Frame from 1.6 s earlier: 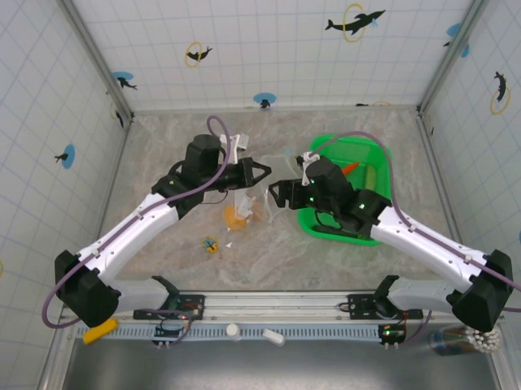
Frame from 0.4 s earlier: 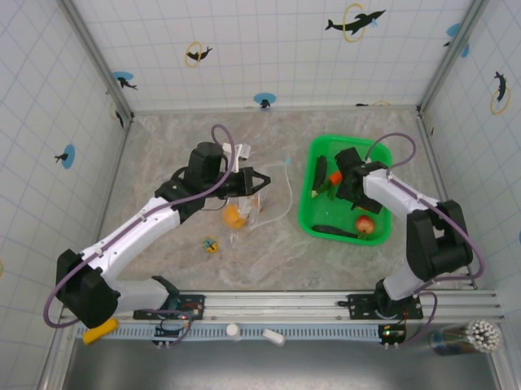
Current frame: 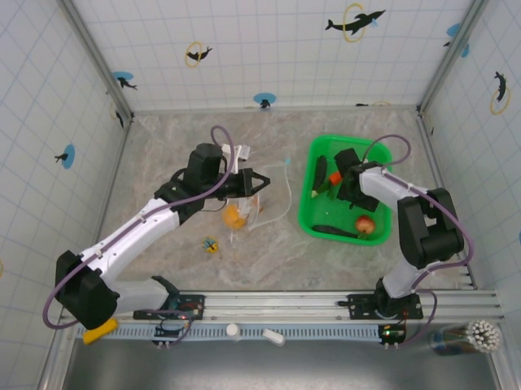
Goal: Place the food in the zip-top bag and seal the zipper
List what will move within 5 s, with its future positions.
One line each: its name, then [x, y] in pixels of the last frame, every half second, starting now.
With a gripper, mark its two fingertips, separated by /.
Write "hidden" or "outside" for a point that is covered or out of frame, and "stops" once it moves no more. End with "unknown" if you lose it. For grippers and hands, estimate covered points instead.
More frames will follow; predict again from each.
orange toy fruit: [234, 216] [234, 216] [234, 216] [234, 217] [234, 217] [239, 217] [245, 218] stops
yellow-orange toy lemon: hidden hidden hidden hidden [311, 170] [277, 187] [273, 196] stops
robot's left gripper: [269, 181]/[269, 181] [269, 182]/[269, 182] [268, 182]/[269, 182] [268, 181]/[268, 181] [267, 178]/[267, 178] [267, 170]/[267, 170] [269, 168]/[269, 168] [269, 169]/[269, 169] [268, 170]/[268, 170] [267, 171]/[267, 171] [265, 176]/[265, 176]
robot's right gripper: [349, 196]/[371, 204] [351, 197]/[369, 202] [353, 195]/[369, 200] [348, 179]/[364, 182] [296, 162]/[308, 160] [272, 184]/[284, 181] [267, 180]/[291, 176] [266, 178]/[288, 170] [297, 166]/[320, 161] [347, 207]/[373, 212] [351, 220]/[374, 226]

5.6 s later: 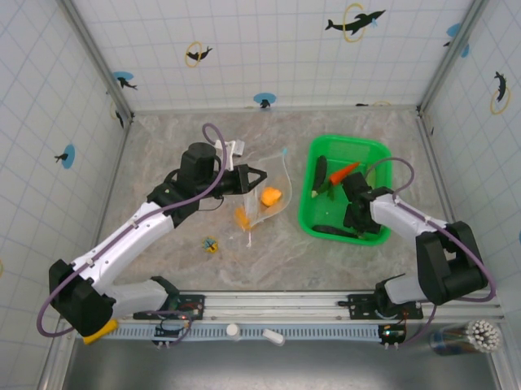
clear zip-top bag: [263, 191] [263, 191] [264, 191] [262, 191] [262, 188] [256, 178] [251, 168] [249, 166] [261, 188] stops
orange toy fruit: [246, 217] [246, 217] [245, 217] [246, 217] [248, 214] [238, 199] [227, 184] [223, 174] [243, 179] hidden hidden
yellow-orange toy lemon: [271, 196] [271, 196] [271, 196] [270, 197] [272, 197] hidden hidden hidden [259, 188] stops
red toy peach: [363, 226] [348, 172] [295, 161] [274, 184] hidden hidden hidden [256, 174] [265, 194] stops
robot's left gripper: [265, 175]/[266, 175] [265, 175]/[266, 175] [266, 172]/[266, 172] [266, 170]/[266, 170] [269, 166]/[269, 166] [266, 164]/[266, 164] [234, 114]/[234, 114] [272, 163]/[272, 163] [272, 175]/[272, 175] stops
robot's right gripper: [353, 222]/[369, 226] [340, 181]/[358, 184] [287, 171]/[302, 167] [266, 191]/[282, 190] [265, 181]/[290, 180] [267, 172]/[290, 169] [272, 166]/[294, 161] [305, 160]/[328, 159] [341, 181]/[361, 190] [337, 178]/[350, 192] [331, 172]/[342, 185]

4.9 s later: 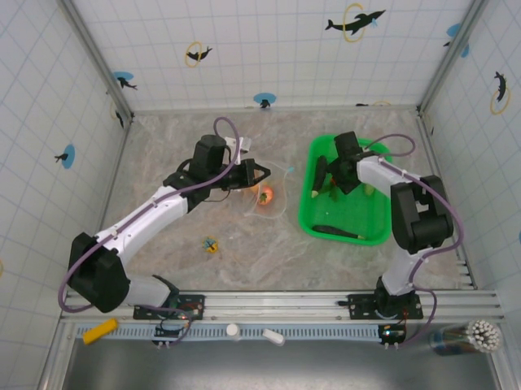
clear zip-top bag: [260, 188] [258, 187] [254, 185] [253, 185] [253, 186] [253, 187] [254, 186] [256, 184] [260, 181] [264, 177] [248, 175]
orange toy fruit: hidden hidden [230, 182] [229, 184] [231, 187] [233, 190] [231, 193] [233, 196] [239, 196] [245, 196] [222, 190]
toy carrot: [339, 176] [341, 171] [321, 174] [284, 187] [276, 186] [267, 184] [266, 184] [268, 184] [269, 184] [271, 184] [259, 181]
robot's left gripper: [269, 173]/[269, 173] [266, 169]/[267, 169] [261, 167]/[261, 167] [258, 168]/[258, 168] [257, 168]/[257, 168] [263, 172]/[263, 172] [266, 171]/[266, 171] [251, 161]/[251, 161] [258, 159]/[259, 159] [259, 144]/[259, 144] [223, 114]/[223, 114]
robot's right gripper: [332, 171]/[343, 185] [334, 175]/[340, 182] [325, 165]/[332, 168] [279, 226]/[282, 226] [269, 224]/[272, 229] [262, 184]/[264, 193] [258, 168]/[265, 187] [263, 162]/[277, 180] [271, 171]/[284, 179] [250, 147]/[256, 151] [292, 136]/[306, 137]

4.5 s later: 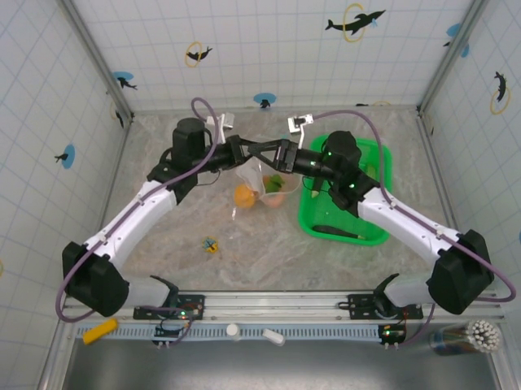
clear zip-top bag: [264, 177] [248, 175] [244, 180] [250, 186] [251, 184] [259, 181] [270, 177] [272, 175] [271, 174] stops
orange toy fruit: [245, 196] [222, 190] [211, 187] [215, 188] [218, 188] [234, 196] [257, 207] [260, 208] [257, 205] [255, 203] [251, 202]
yellow-orange toy lemon: hidden hidden [243, 189] [246, 193] [249, 192] [259, 190] [274, 188] hidden hidden hidden hidden
red toy peach: [274, 197] [256, 193] [247, 195] [250, 199] [252, 198] [264, 197] [284, 198] [286, 198] [282, 197] [279, 197] [276, 197]
toy carrot: [271, 184] [259, 181] [256, 186] [262, 193] [265, 192] [272, 189] [281, 185] [281, 186] [280, 187] stops
dark toy eggplant: [319, 175] [319, 175] [319, 175] [320, 175] [321, 174] [313, 161] [297, 140] [289, 145] [284, 156] [278, 167] [275, 170]
robot's left gripper: [261, 146]/[261, 146] [221, 113]/[222, 113] [263, 173]/[263, 173] [266, 166]/[266, 166] [266, 166]/[266, 166] [265, 160]/[266, 160] [264, 149]/[264, 149] [264, 150]/[264, 150] [264, 146]/[264, 146] [264, 142]/[264, 142] [263, 139]/[263, 139]
robot's right gripper: [250, 147]/[256, 151] [290, 135]/[303, 136] [327, 182]/[345, 188] [321, 168]/[336, 174] [317, 162]/[324, 165] [330, 156]/[336, 158] [311, 123]/[319, 121] [268, 144]/[277, 139] [274, 146]/[286, 140] [280, 144]/[308, 135] [294, 126]/[315, 121]

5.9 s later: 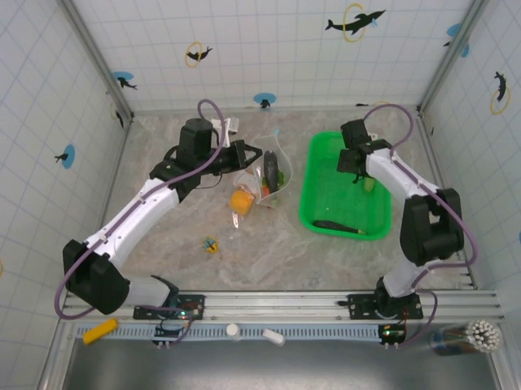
green toy gourd: [370, 176] [366, 175] [362, 174] [352, 165] [333, 141] [291, 168] [287, 175] [283, 178] [279, 180] [275, 182] [272, 185]
robot's left gripper: [261, 152]/[261, 152] [266, 154]/[266, 154] [266, 153]/[266, 153] [266, 153]/[266, 153] [264, 152]/[264, 152] [263, 153]/[263, 153] [272, 156]/[272, 156] [274, 152]/[274, 152] [273, 152]/[273, 152] [258, 149]/[258, 149] [259, 158]/[259, 158]
robot's right gripper: [347, 164]/[373, 169] [350, 176]/[373, 180] [353, 175]/[369, 179] [359, 172]/[367, 175] [327, 147]/[335, 146] [286, 173]/[291, 175] [280, 178]/[287, 182] [280, 167]/[292, 169] [272, 167]/[293, 168] [311, 151]/[333, 147] [327, 207]/[343, 192]

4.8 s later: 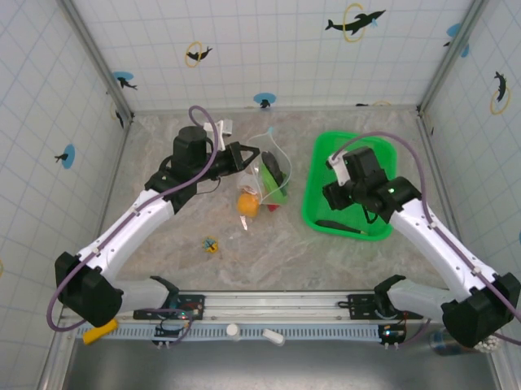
clear zip-top bag: [263, 174] [262, 181] [261, 188] [260, 193] [260, 191] [259, 185] [259, 177] [260, 173] [259, 171] [259, 170] [248, 167]
orange toy fruit: [247, 204] [246, 205] [245, 206] [243, 206] [243, 206] [243, 206] [245, 207] [246, 204] [244, 200] [243, 199] [234, 200]
red toy peach: [273, 202] [269, 206] [265, 210] [262, 213] [262, 213] [262, 212] [263, 210] [264, 208] [262, 205] [261, 203] [252, 200]
toy carrot: hidden hidden hidden [269, 194] hidden hidden hidden hidden hidden hidden [239, 185]
dark toy eggplant: [274, 171] [274, 176] [275, 182] [276, 186] [275, 184] [272, 180] [270, 173] [270, 169] [268, 167] [268, 168] [255, 160]
slender dark toy eggplant: [340, 227] [341, 226] [342, 224] [344, 222] [344, 192] [334, 163] [286, 148] [269, 146] [269, 154] [266, 160] [252, 155]
green toy gourd: [272, 184] [272, 188] [272, 193] [272, 197] [271, 196] [269, 193] [267, 185] [268, 182] [268, 181] [268, 181] [258, 177]
robot's left gripper: [258, 151]/[258, 151] [258, 173]/[258, 173] [261, 178]/[261, 178] [261, 179]/[261, 179] [262, 177]/[263, 177] [258, 166]/[258, 166] [252, 148]/[252, 148] [252, 142]/[252, 142] [252, 138]/[252, 138] [252, 138]/[252, 138] [240, 137]/[240, 137]
robot's right gripper: [324, 192]/[344, 182] [329, 217]/[337, 200] [330, 226]/[335, 209] [337, 226]/[342, 212] [334, 203]/[339, 196] [333, 158]/[342, 152] [269, 152]/[277, 141] [267, 143]/[276, 135] [261, 143]/[275, 134] [263, 141]/[282, 131] [285, 132]/[306, 122]

